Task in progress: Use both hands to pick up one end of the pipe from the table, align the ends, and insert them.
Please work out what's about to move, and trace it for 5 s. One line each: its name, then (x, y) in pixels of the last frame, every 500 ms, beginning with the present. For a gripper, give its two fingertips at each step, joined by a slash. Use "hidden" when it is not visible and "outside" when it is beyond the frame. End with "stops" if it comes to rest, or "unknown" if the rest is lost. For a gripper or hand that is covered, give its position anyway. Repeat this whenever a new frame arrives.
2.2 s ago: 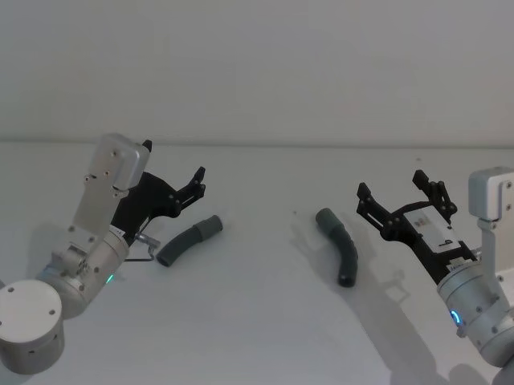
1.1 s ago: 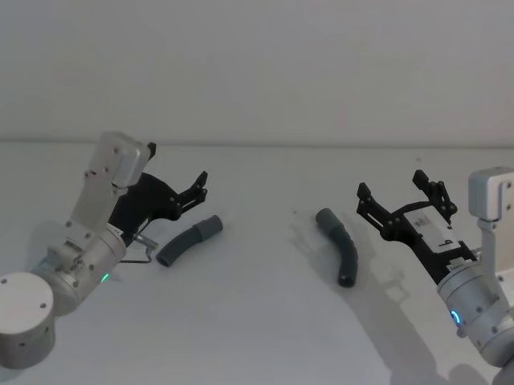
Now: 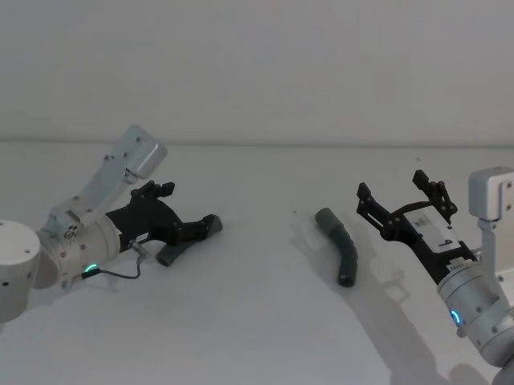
robot's left gripper: (174, 185)/(211, 217) (174, 194)/(210, 225) (175, 200)/(209, 232) (179, 205)/(211, 236) (182, 211)/(213, 242) (188, 212)/(212, 235) (194, 217)/(205, 228) stops
robot's right gripper: (362, 187)/(416, 174) (362, 187)/(416, 174) (362, 187)/(416, 174) (362, 187)/(416, 174) (362, 187)/(416, 174) (362, 187)/(416, 174) (362, 187)/(416, 174) (362, 187)/(416, 174) (362, 187)/(416, 174) (349, 195)/(400, 178) (323, 215)/(372, 195)

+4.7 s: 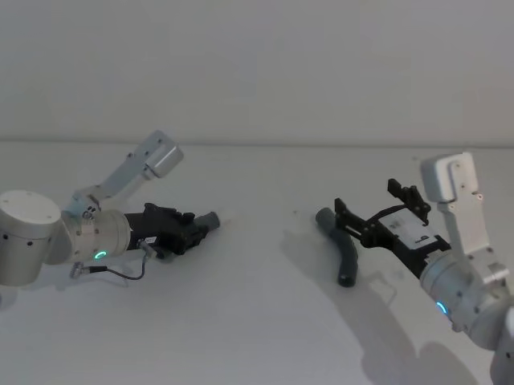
gray hose with white connector: (190, 233) (190, 233) (190, 233) (190, 233) (190, 233) (190, 233) (190, 233) (190, 233) (190, 233) (193, 221) (199, 199)
gray corrugated hose: (341, 245) (341, 245) (341, 245) (341, 245) (341, 245) (341, 245) (341, 245) (335, 246) (332, 247) (330, 235) (327, 215)
robot's left gripper: (194, 217)/(205, 227) (194, 217)/(205, 227) (194, 217)/(205, 227) (194, 217)/(205, 227) (194, 217)/(205, 227) (194, 217)/(205, 227) (194, 217)/(205, 227) (194, 217)/(205, 227) (194, 217)/(205, 227) (196, 212)/(208, 223) (206, 173)/(217, 185)
robot's right gripper: (337, 204)/(387, 184) (317, 219)/(366, 200) (312, 230)/(359, 213) (310, 238)/(355, 222) (310, 242)/(354, 227) (310, 245)/(354, 231) (312, 246)/(351, 233) (320, 243)/(341, 237) (325, 242)/(337, 239) (324, 238)/(336, 234) (322, 208)/(334, 203)

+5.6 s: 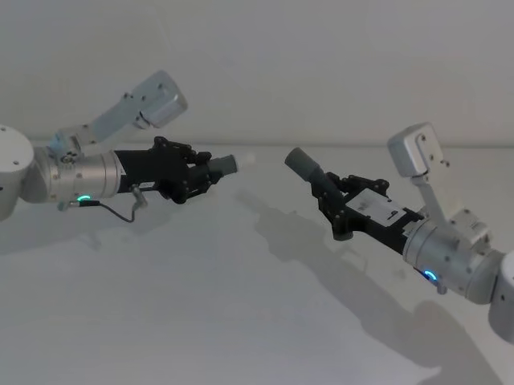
gray hose with white connector: (205, 173) (201, 173) (201, 178) (202, 186) (202, 193) (204, 197) (205, 198) (207, 200) (209, 201) (211, 205) (211, 205)
gray corrugated hose: (323, 190) (315, 207) (313, 221) (314, 235) (315, 237) (316, 231) (315, 228) (313, 225) (311, 222) stops
robot's left gripper: (211, 157)/(219, 172) (208, 156)/(214, 174) (212, 159)/(215, 178) (213, 170)/(215, 190) (214, 178)/(215, 197) (216, 182)/(217, 201) (218, 183)/(219, 202) (220, 184)/(220, 203) (222, 187)/(221, 207) (224, 191)/(223, 211) (224, 191)/(224, 210)
robot's right gripper: (315, 187)/(326, 178) (306, 203)/(315, 192) (304, 231)/(310, 218) (306, 239)/(312, 225) (307, 240)/(313, 226) (308, 234)/(314, 221) (307, 230)/(313, 218) (306, 228)/(312, 215) (304, 226)/(309, 213) stops

